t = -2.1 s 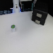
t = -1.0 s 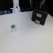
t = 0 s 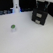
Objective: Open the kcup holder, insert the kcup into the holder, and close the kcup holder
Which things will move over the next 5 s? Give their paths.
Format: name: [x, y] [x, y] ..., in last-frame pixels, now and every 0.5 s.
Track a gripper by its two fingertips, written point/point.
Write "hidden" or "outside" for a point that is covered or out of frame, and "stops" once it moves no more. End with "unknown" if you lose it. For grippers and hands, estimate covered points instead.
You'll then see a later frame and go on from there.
black k-cup holder drawer with silver handle: [40, 14] [40, 14] [40, 14] [40, 14] [40, 14] [40, 14] [40, 15] [39, 16] [39, 18] [38, 19] [38, 19]
robot gripper with teal finger pads: [37, 8]/[44, 10] [37, 11]/[44, 13] [36, 13]/[43, 16] [36, 16]/[42, 18] [36, 16]/[42, 18] [36, 17]/[41, 19] [36, 18]/[41, 20] [35, 21]/[40, 23] [34, 23]/[40, 26] [33, 26]/[39, 29] [32, 26]/[39, 31]

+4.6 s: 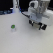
robot gripper with teal finger pads: [33, 26]/[39, 30] [32, 26]/[40, 31] [30, 25]/[39, 32] [27, 23]/[34, 31] [25, 21]/[30, 29] [22, 20]/[25, 28] [19, 20]/[20, 29] [15, 21]/[14, 30] [12, 23]/[10, 32] [12, 24]/[10, 32] [12, 24]/[11, 32]

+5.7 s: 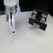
white k-cup with green lid: hidden hidden [13, 29] [14, 28] [15, 22] [19, 15] [23, 11] [27, 9] [31, 8] [33, 8] [34, 9]
robot gripper with teal finger pads: [14, 24]/[14, 32] [14, 25]/[14, 33] [14, 26]/[14, 32] [14, 26]/[14, 30] [15, 21]/[16, 25] [18, 14]/[20, 17] [22, 10]/[24, 12] [26, 9]/[29, 11] [30, 8]/[33, 9] [32, 8]/[35, 9] [32, 9]/[36, 10]

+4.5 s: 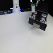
white k-cup with green lid: [33, 8] [34, 9] [34, 9] [37, 10] [37, 11] [38, 12] [39, 13] [39, 14] [39, 14] [40, 13] [39, 14]
robot gripper with teal finger pads: [32, 8]/[35, 9] [32, 9]/[36, 10] [33, 8]/[36, 10] [35, 9]/[39, 11] [35, 10]/[40, 12] [36, 11]/[40, 13] [37, 12]/[41, 14] [37, 13]/[41, 15] [37, 13]/[41, 15] [38, 12]/[42, 14] [37, 13]/[41, 15]

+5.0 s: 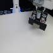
white k-cup with green lid: [39, 14] [38, 16] [38, 17] [38, 18] [38, 18] [38, 18] [38, 18] hidden hidden hidden hidden
black k-cup holder drawer with silver handle: [38, 19] [38, 19] [38, 19] [38, 19] [38, 19] [38, 19] [38, 19] [38, 19] [38, 19] [39, 19] [39, 18]
robot gripper with teal finger pads: [37, 14]/[41, 15] [37, 15]/[41, 17] [36, 15]/[42, 17] [36, 14]/[43, 16] [35, 14]/[44, 15] [33, 15]/[42, 17] [30, 19]/[40, 22] [30, 24]/[40, 28] [31, 29]/[40, 30] [33, 29]/[41, 29] [35, 27]/[42, 26]

